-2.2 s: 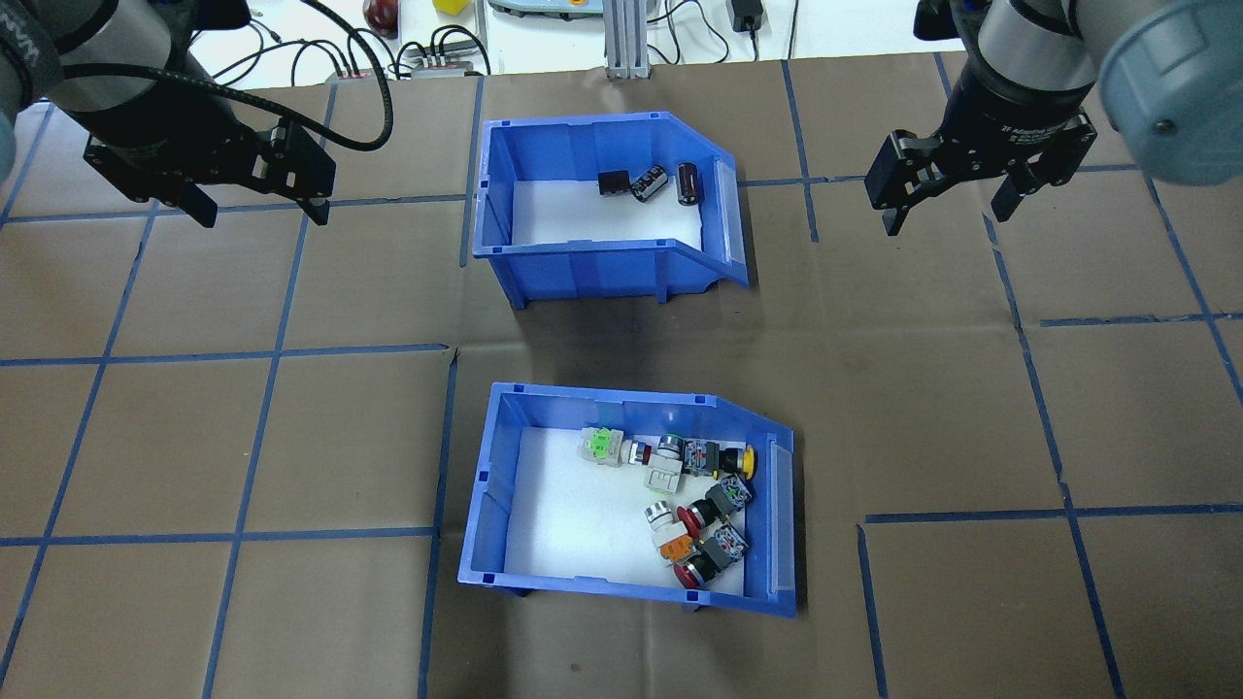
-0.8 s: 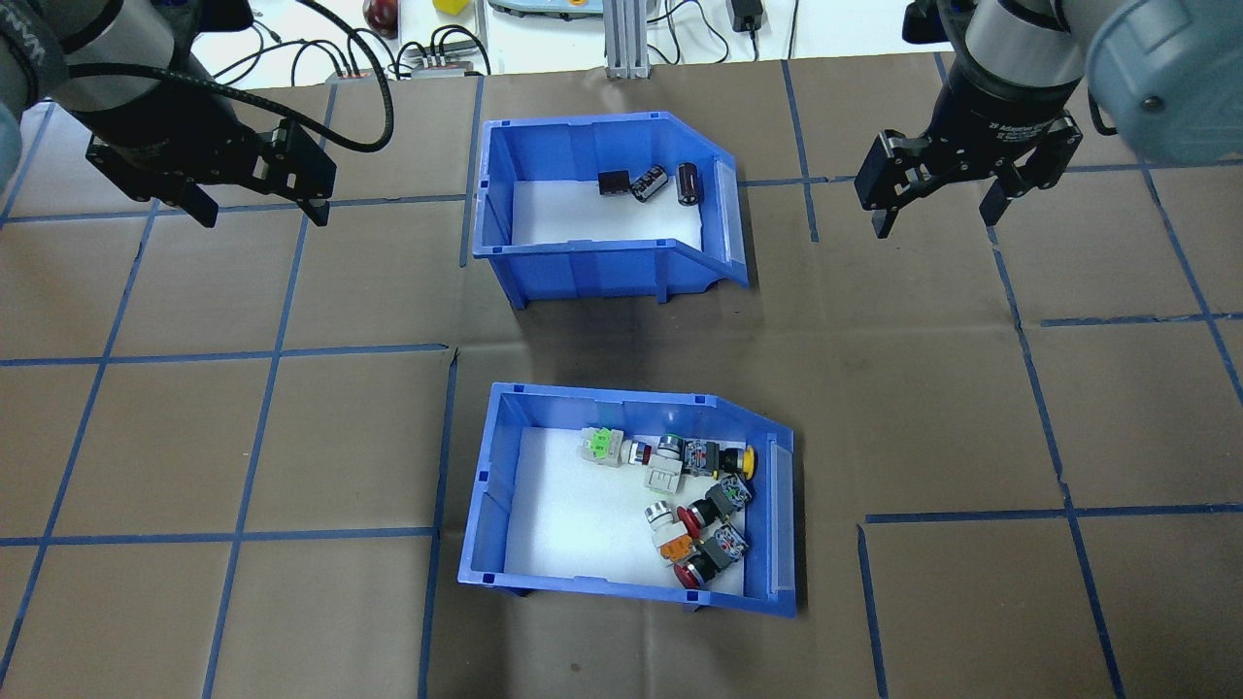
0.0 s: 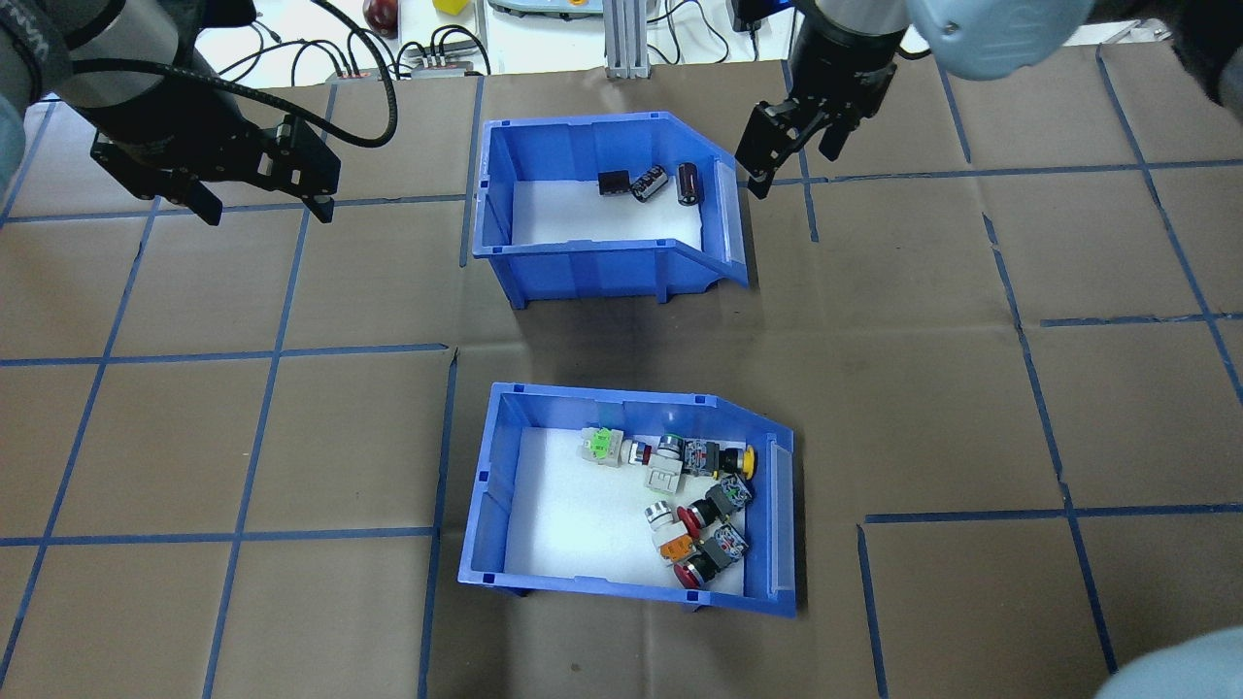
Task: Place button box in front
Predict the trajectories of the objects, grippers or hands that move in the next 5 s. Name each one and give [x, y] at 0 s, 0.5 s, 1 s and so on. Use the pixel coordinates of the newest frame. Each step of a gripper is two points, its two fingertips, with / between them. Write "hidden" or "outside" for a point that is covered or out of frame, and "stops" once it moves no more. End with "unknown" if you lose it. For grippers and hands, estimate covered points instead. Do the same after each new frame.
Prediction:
blue bin with push buttons: [631, 497] [631, 497] [631, 497] [631, 497] [631, 497] [631, 497] [631, 497] [634, 487] [571, 375] [517, 263] [562, 218]
blue bin with black capacitors: [608, 208] [608, 208] [608, 208] [608, 208] [608, 208] [608, 208] [615, 192] [672, 134] [817, 128] [950, 137] [991, 195]
robot's left gripper: [230, 231]/[333, 227] [269, 406]/[370, 365] [391, 565]/[458, 474] [481, 648]/[515, 539] [545, 683]/[563, 578] [574, 654]/[587, 587] [590, 600]/[590, 600] [591, 572]/[591, 572] [521, 463]/[521, 463] [487, 333]/[487, 333] [548, 265]/[548, 265]
robot's right gripper: [735, 189]/[795, 147] [643, 195]/[677, 135] [567, 244]/[580, 177] [553, 274]/[560, 211] [563, 289]/[568, 243] [579, 275]/[579, 271] [590, 240]/[590, 237] [672, 175]/[672, 172] [810, 156]/[810, 153] [944, 199]/[943, 196] [1013, 286]/[1013, 283]

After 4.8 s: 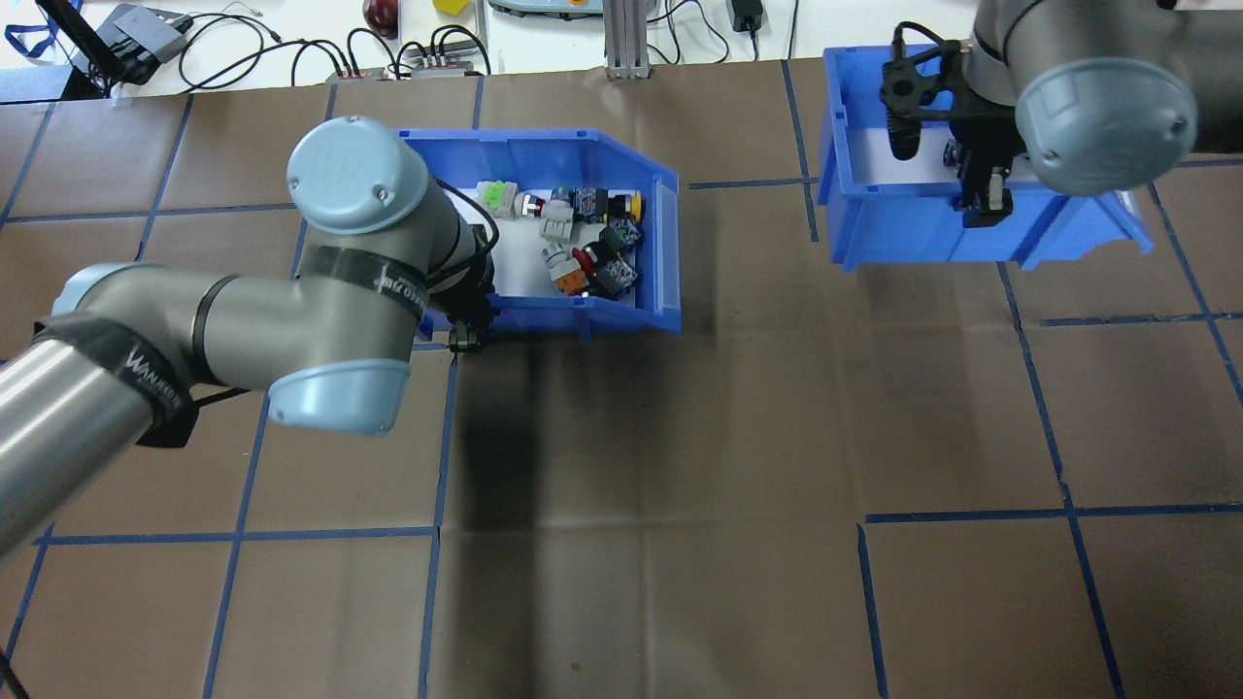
blue bin with push buttons: [530, 233] [612, 194] [637, 201] [643, 210] stops
blue bin with black capacitors: [977, 157] [1014, 253] [1018, 268] [1018, 270] [1016, 286] [1005, 338] [956, 369] [888, 393] [793, 417] [743, 421] [731, 422]
robot's left gripper: [522, 281]/[522, 281] [590, 260]/[590, 260] [615, 272]/[615, 263] [616, 284]/[616, 221] [608, 269]/[607, 204] [498, 261]/[531, 189] [314, 271]/[407, 217] [222, 257]/[330, 251] [209, 270]/[317, 274] [205, 276]/[315, 281] [209, 283]/[317, 289]
robot's right gripper: [999, 247]/[998, 244] [1019, 323]/[1018, 319] [1023, 333]/[1022, 329] [1023, 333]/[1022, 329] [1025, 350]/[1023, 346] [1016, 413]/[1015, 408] [967, 452]/[966, 446] [866, 482]/[866, 476] [772, 510]/[771, 503] [727, 509]/[726, 503] [704, 519]/[703, 498]

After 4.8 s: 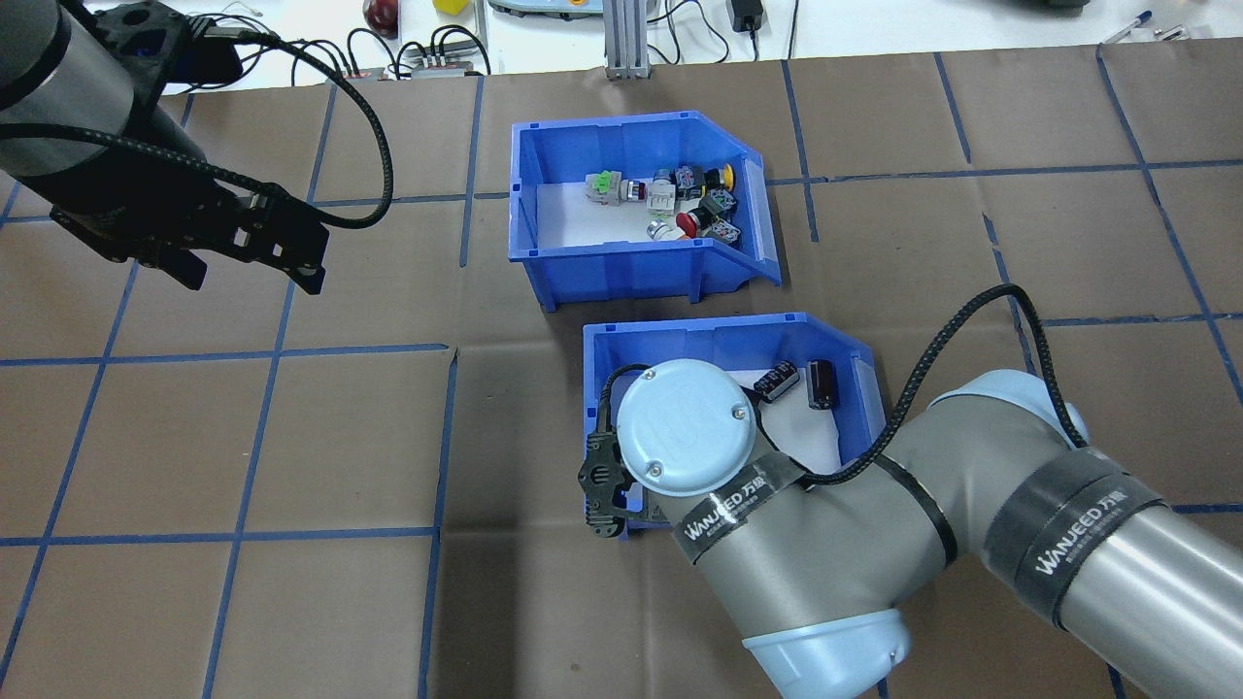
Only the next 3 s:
robot's left gripper: [207, 281]/[316, 286] [209, 284]/[317, 290] [209, 283]/[317, 289] [210, 284]/[318, 289] [213, 289]/[320, 294] [218, 302]/[324, 309] [215, 305]/[321, 312]
robot's right gripper: [716, 511]/[716, 504] [696, 551]/[692, 463] [694, 526]/[692, 433] [740, 444]/[757, 349] [839, 323]/[909, 262] [867, 243]/[967, 224] [893, 221]/[998, 221]

